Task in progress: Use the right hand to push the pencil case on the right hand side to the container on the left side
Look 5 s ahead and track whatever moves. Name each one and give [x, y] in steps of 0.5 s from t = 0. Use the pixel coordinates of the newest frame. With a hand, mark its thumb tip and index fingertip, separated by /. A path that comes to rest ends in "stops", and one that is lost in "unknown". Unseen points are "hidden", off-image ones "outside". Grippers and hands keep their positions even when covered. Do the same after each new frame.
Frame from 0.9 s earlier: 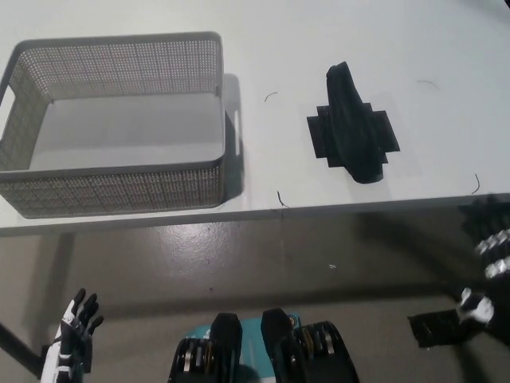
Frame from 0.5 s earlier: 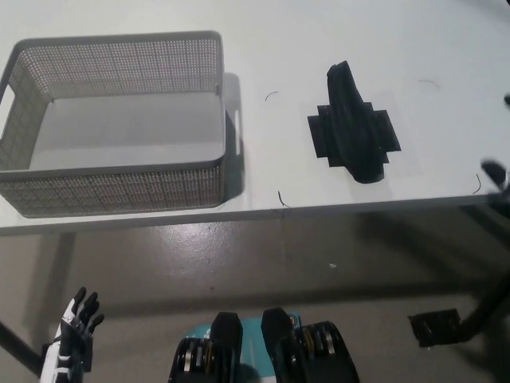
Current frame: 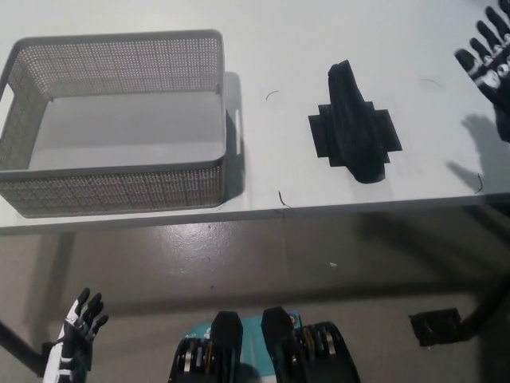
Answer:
black pencil case: [355, 123] [355, 123] [355, 123] [352, 124] [329, 130] [279, 141] [249, 147] stops
left robot hand: [68, 326]/[87, 289] [70, 333]/[89, 294] [72, 340]/[91, 302] [70, 347]/[91, 304] [64, 355]/[90, 302] [60, 356]/[89, 299] [55, 357]/[86, 297] [52, 356]/[84, 295] [52, 353]/[84, 292] [54, 348]/[85, 290] [57, 341]/[86, 284]
right robot hand: [457, 53]/[473, 41] [440, 39]/[420, 14] [407, 58]/[389, 37] [369, 96]/[353, 75] [340, 111]/[324, 91] [285, 109]/[273, 94] [250, 107]/[239, 94] [256, 98]/[241, 78] [312, 72]/[294, 42] [407, 94]/[392, 53] [464, 193]/[463, 148]

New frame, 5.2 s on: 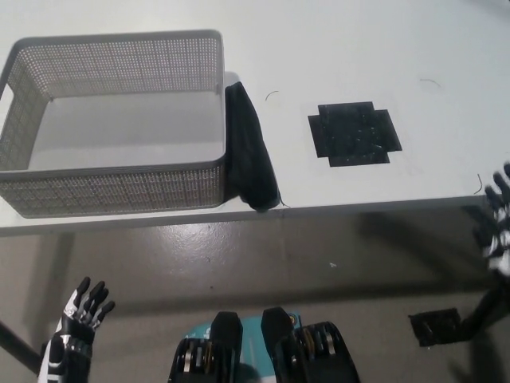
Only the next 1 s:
left robot hand: [57, 336]/[87, 278] [41, 314]/[71, 254] [39, 310]/[68, 251]
right robot hand: [477, 233]/[488, 188] [393, 314]/[405, 260] [370, 299]/[380, 252]

